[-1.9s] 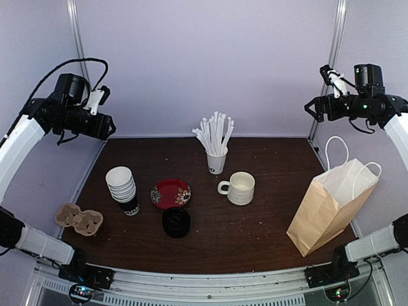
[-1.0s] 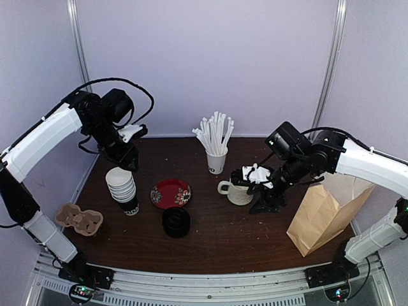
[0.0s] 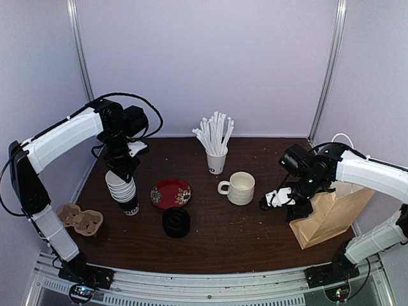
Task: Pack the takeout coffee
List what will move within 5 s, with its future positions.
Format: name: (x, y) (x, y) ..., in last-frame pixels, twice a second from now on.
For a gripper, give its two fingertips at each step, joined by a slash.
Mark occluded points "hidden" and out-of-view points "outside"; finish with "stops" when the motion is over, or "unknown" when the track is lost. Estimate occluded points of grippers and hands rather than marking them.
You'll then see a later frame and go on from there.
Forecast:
single black paper cup: (121, 183) (122, 183) (111, 175) (103, 172) (101, 168) (114, 147) (168, 165) (214, 206) (221, 222) (222, 226) (222, 226)
stack of paper cups: (124, 192) (126, 195) (117, 188) (106, 181) stops
robot's left gripper: (125, 179)/(129, 182) (125, 178)/(125, 178) (114, 170)/(114, 170) (112, 170)/(112, 170) (109, 166)/(109, 166) (109, 135)/(110, 135) (165, 156)/(165, 157) (211, 201)/(211, 202) (222, 226)/(222, 226) (221, 226)/(221, 234) (202, 192)/(206, 211)
robot's right gripper: (287, 221)/(283, 205) (281, 219)/(278, 203) (278, 217)/(275, 201) (276, 217)/(273, 201) (273, 217)/(271, 201) (270, 212)/(268, 195) (269, 204)/(269, 189) (273, 180)/(279, 168) (274, 176)/(281, 164) (272, 177)/(278, 166) (268, 170)/(273, 157)

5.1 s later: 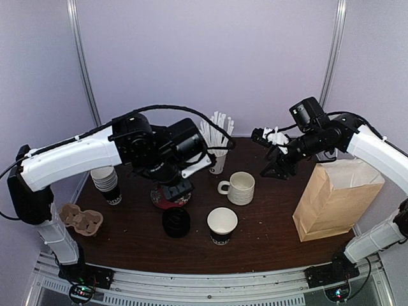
black cup lid: (176, 219) (176, 219) (176, 219) (173, 218) (170, 214) (172, 206) (174, 202) (168, 207) (169, 215) stops
robot's left gripper: (178, 178)/(186, 194) (154, 195)/(167, 204) (161, 207)/(171, 213) (164, 211)/(166, 212) (156, 205)/(158, 206) (162, 205)/(163, 206) (165, 204)/(166, 204) (157, 205)/(159, 205) (158, 211)/(161, 212) (159, 208)/(163, 210) (161, 206)/(163, 207)
robot's right gripper: (261, 175)/(265, 160) (254, 203)/(253, 184) (255, 206)/(255, 187) (256, 207)/(255, 189) (256, 207)/(255, 189) (256, 207)/(255, 189) (243, 201)/(242, 179) (217, 222)/(212, 204) (236, 223)/(231, 205) stops

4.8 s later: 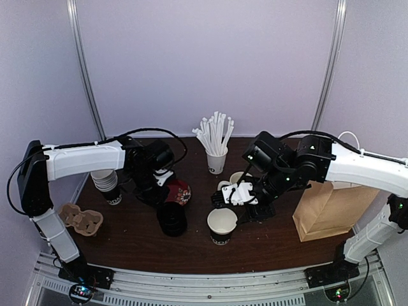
black cup lid: (171, 214) (173, 215) (173, 217) (173, 218) (174, 216) (175, 200) (179, 153) (186, 119) (192, 120) (196, 124) (201, 132)
robot's left gripper: (159, 208)/(162, 209) (160, 202)/(164, 206) (179, 218)/(183, 227) (180, 221)/(183, 228) (179, 224)/(180, 226) (177, 213)/(177, 214) (188, 160)/(190, 162) (192, 130)/(193, 132) (197, 131)/(199, 134) (200, 130)/(201, 133) (198, 127)/(202, 136)
robot's right gripper: (238, 223)/(234, 205) (238, 223)/(234, 204) (252, 210)/(250, 192) (259, 202)/(258, 185) (257, 203)/(257, 186) (253, 207)/(252, 191) (234, 151)/(237, 140) (214, 107)/(206, 122) (211, 108)/(197, 125) (205, 113)/(194, 129) (202, 116)/(193, 129)

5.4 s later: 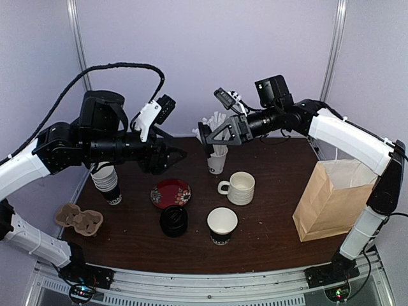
black cup lid: (205, 140) (217, 182) (224, 210) (223, 214) (222, 219) stops
robot's left gripper: (172, 140)/(186, 154) (131, 160)/(149, 167) (127, 159)/(145, 165) (127, 161)/(145, 168) (126, 163)/(144, 170) (126, 164)/(143, 170) (126, 164)/(144, 171) (132, 169)/(150, 176) (165, 186)/(181, 189) (194, 203)/(208, 203) (204, 213)/(215, 213)
robot's right gripper: (207, 142)/(209, 142) (227, 202)/(226, 184) (227, 217)/(225, 197) (228, 222)/(225, 203) (226, 227)/(222, 208) (228, 230)/(222, 209) (228, 232)/(221, 207) (229, 226)/(223, 200) (250, 195)/(256, 175) (240, 213)/(246, 209) (234, 217)/(240, 214)

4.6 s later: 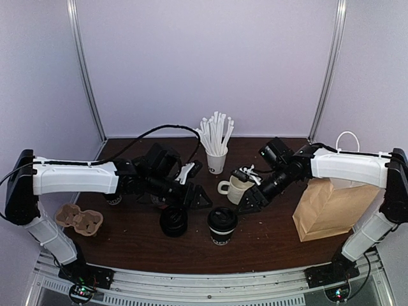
robot's left gripper: (199, 205)/(212, 205) (205, 215)/(215, 215) (208, 215)/(216, 216) (209, 217)/(216, 218) (209, 218)/(215, 219) (205, 213)/(216, 216) (205, 211)/(217, 215) (209, 209)/(220, 213) (212, 210)/(221, 213) (208, 215)/(217, 216) (208, 215)/(216, 217)
robot's right gripper: (236, 214)/(242, 210) (234, 218)/(239, 215) (233, 219)/(239, 217) (234, 219)/(240, 216) (234, 219)/(240, 215) (233, 214)/(240, 210) (237, 218)/(246, 208) (229, 224)/(238, 209) (226, 228)/(236, 211) (224, 230)/(234, 214) (224, 229)/(233, 215)

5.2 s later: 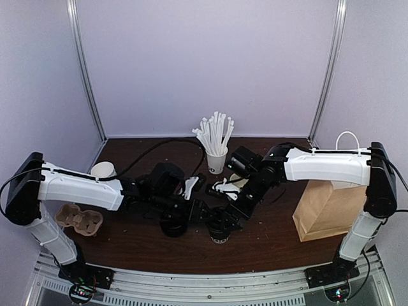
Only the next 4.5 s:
robot's left gripper: (205, 218)/(213, 219) (205, 211)/(217, 214) (196, 201)/(216, 213) (183, 222)/(194, 224) (197, 219)/(204, 217) (201, 219)/(208, 217) (200, 221)/(207, 219) (197, 217)/(208, 217) (200, 202)/(217, 209) (204, 192)/(221, 213)
robot's right gripper: (223, 231)/(233, 216) (228, 224)/(237, 208) (239, 213)/(246, 195) (242, 206)/(246, 200) (237, 209)/(241, 207) (234, 211)/(239, 210) (234, 213)/(239, 212) (235, 212)/(240, 210) (240, 192)/(245, 189) (268, 170)/(276, 157)

